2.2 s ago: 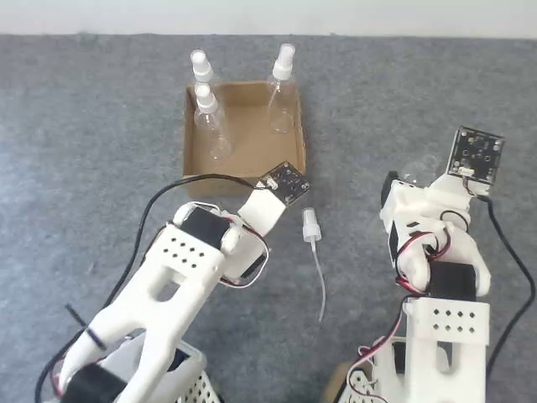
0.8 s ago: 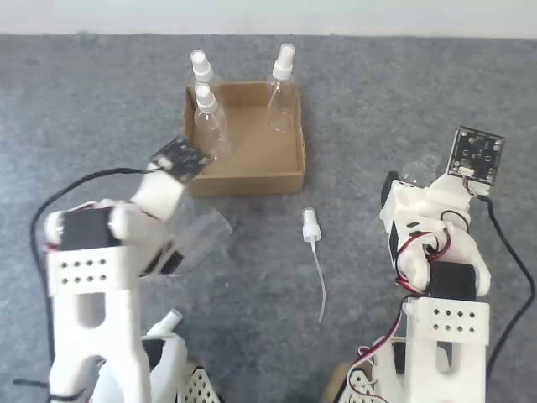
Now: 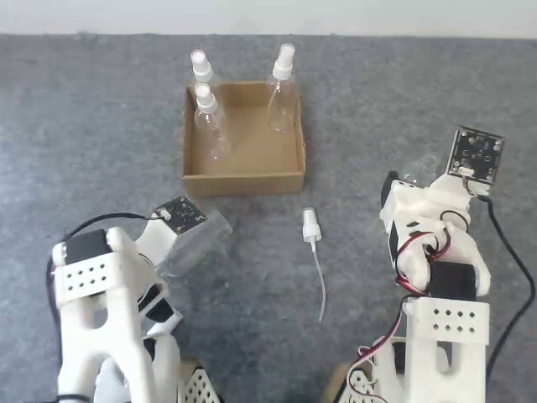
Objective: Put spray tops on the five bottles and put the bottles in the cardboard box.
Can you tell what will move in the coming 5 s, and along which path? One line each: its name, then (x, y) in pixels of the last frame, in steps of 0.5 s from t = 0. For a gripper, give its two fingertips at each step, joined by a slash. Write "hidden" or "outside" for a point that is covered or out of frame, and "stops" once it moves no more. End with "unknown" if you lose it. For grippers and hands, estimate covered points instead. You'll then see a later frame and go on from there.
clear plastic bottle: (411, 185) (411, 185) (411, 185) (411, 185) (411, 185) (401, 187) (396, 188) (384, 191) (371, 193) (354, 194) (337, 198)
white spray top with tube: (156, 328) (156, 328) (151, 326) (134, 315) (112, 280) (123, 256) (157, 228) (164, 201) (160, 173) (181, 151) (198, 140)
left gripper: (150, 305)/(167, 323) (154, 311)/(170, 328) (161, 312)/(169, 320) (154, 296)/(162, 303) (128, 261)/(137, 269) (138, 235)/(149, 242) (160, 201)/(173, 205) (161, 165)/(175, 165) (151, 141)/(170, 143) (163, 118)/(186, 120) (174, 102)/(198, 103)
right gripper: (392, 172)/(428, 190) (392, 172)/(428, 190) (392, 172)/(428, 190) (392, 172)/(428, 190) (392, 172)/(428, 190) (382, 177)/(418, 191) (376, 177)/(413, 191) (367, 179)/(403, 191) (352, 185)/(389, 191) (335, 192)/(373, 191) (316, 201)/(355, 192)

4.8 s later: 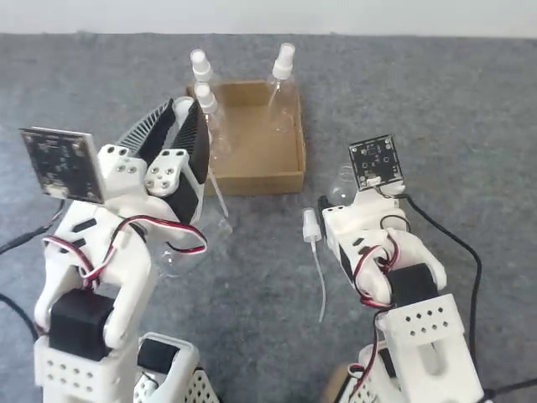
clear plastic bottle: (343, 195) (329, 204) (305, 223) (286, 238) (283, 241) (280, 245) (279, 246) (281, 244) (288, 239) (296, 236) (303, 234)
white spray top with tube: (195, 139) (204, 143) (194, 155) (188, 166) (198, 169) (208, 173) (227, 181) (248, 191) (265, 201) (281, 208) (290, 211)
left gripper: (172, 99)/(196, 101) (177, 107)/(200, 107) (159, 126)/(183, 125) (147, 142)/(172, 141) (159, 144)/(184, 144) (171, 146)/(196, 147) (197, 153)/(220, 156) (223, 162)/(245, 166) (243, 172)/(264, 178) (264, 181)/(283, 190) (273, 187)/(292, 196)
right gripper: (322, 196)/(362, 191) (308, 208)/(346, 195) (284, 227)/(315, 203) (263, 243)/(290, 210) (259, 246)/(285, 212) (255, 248)/(281, 214) (253, 249)/(279, 215) (255, 247)/(281, 213) (263, 243)/(288, 209) (272, 240)/(296, 205) (279, 237)/(303, 202)

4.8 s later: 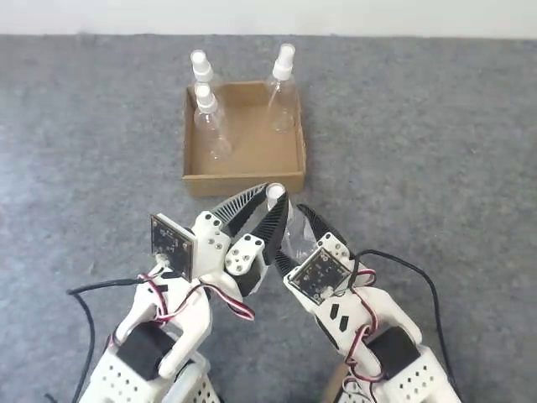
clear plastic bottle: (297, 235) (311, 232) (312, 231) (313, 230) (311, 229) (308, 229) (307, 230) (307, 231) (309, 230) stops
white spray top with tube: (284, 210) (300, 212) (300, 211) (301, 209) (301, 203) (301, 202) (297, 204) (295, 205) (297, 205) stops
left gripper: (268, 183)/(287, 192) (280, 192)/(300, 202) (282, 191)/(302, 201) (283, 192)/(304, 203) (289, 201)/(311, 213) (286, 208)/(315, 225) (279, 200)/(312, 219) (274, 194)/(309, 213) (274, 193)/(304, 208) (275, 191)/(299, 203) (280, 194)/(305, 208)
right gripper: (274, 239)/(297, 204) (286, 234)/(312, 200) (287, 233)/(313, 199) (286, 231)/(313, 197) (284, 224)/(313, 194) (283, 222)/(314, 193) (281, 224)/(311, 195) (279, 225)/(308, 196) (281, 227)/(309, 196) stops

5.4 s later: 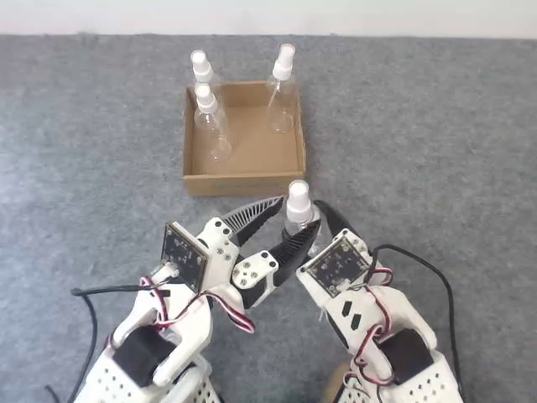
clear plastic bottle: (308, 233) (305, 238) (302, 241) (301, 242) (301, 242) (304, 239) (312, 233) (318, 227) (317, 225) (314, 215) (306, 195)
white spray top with tube: (300, 206) (294, 212) (288, 216) (285, 218) (286, 216) (292, 210) (304, 200) (313, 193) (315, 190) (314, 185) (311, 176)
left gripper: (284, 196)/(321, 219) (282, 196)/(320, 218) (278, 193)/(306, 208) (277, 191)/(300, 204) (275, 193)/(304, 209) (262, 192)/(302, 211) (235, 179)/(277, 194) (201, 168)/(238, 177) (150, 163)/(158, 163) (135, 165)/(141, 165) (137, 165)/(142, 165)
right gripper: (283, 229)/(315, 200) (279, 236)/(309, 206) (275, 246)/(303, 210) (274, 251)/(300, 212) (275, 252)/(301, 212) (279, 246)/(307, 209) (287, 230)/(318, 200) (294, 217)/(327, 193) (293, 215)/(328, 193) (290, 207)/(328, 184) (281, 191)/(326, 165)

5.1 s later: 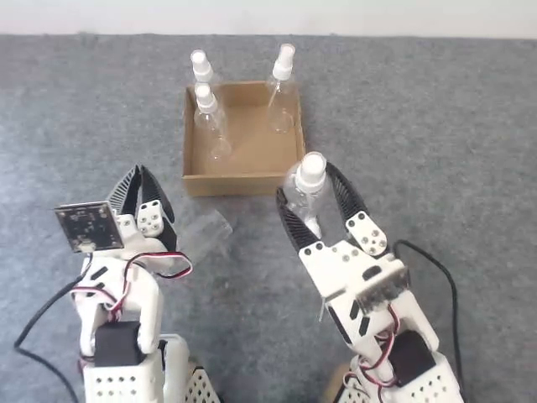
clear plastic bottle: (305, 191) (298, 178) (270, 137) (263, 119) (261, 114) (260, 119) (259, 124) (258, 123) (258, 121) (259, 119) (262, 118)
white spray top with tube: (310, 175) (306, 165) (270, 109) (261, 87) (258, 82) (256, 88) (254, 94) (254, 94) (256, 92) (258, 91) (261, 91)
left gripper: (137, 165)/(143, 165) (137, 165)/(143, 165) (128, 166)/(134, 166) (121, 167)/(127, 167) (117, 167)/(122, 167) (117, 167)/(122, 167) (117, 167)/(122, 167) (117, 167)/(122, 167) (117, 167)/(122, 167) (114, 166)/(120, 166) (111, 165)/(117, 165)
right gripper: (279, 188)/(326, 161) (272, 175)/(323, 149) (243, 127)/(285, 100) (238, 107)/(275, 83) (239, 101)/(272, 81) (238, 107)/(270, 88) (238, 114)/(268, 96) (237, 113)/(268, 96) (237, 110)/(268, 96) (238, 110)/(270, 95) (241, 109)/(273, 94)

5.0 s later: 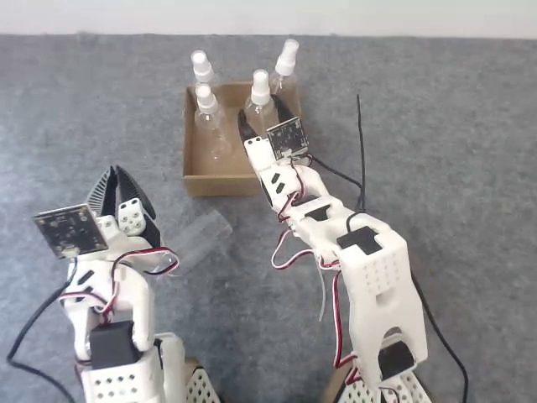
clear plastic bottle: (262, 118) (260, 121) (259, 123) (260, 127) (263, 133) (262, 131) (262, 128) stops
white spray top with tube: (261, 91) (259, 93) (257, 95) (258, 100) (262, 107) (261, 105) (260, 101) (260, 94) stops
right gripper: (241, 109)/(273, 94) (239, 113)/(272, 97) (238, 116)/(271, 100) (239, 120)/(273, 104) (242, 124)/(275, 107) (243, 126)/(282, 109) (243, 128)/(284, 111) (244, 139)/(285, 120) (248, 147)/(290, 126) (253, 154)/(294, 133) (257, 159)/(290, 142)

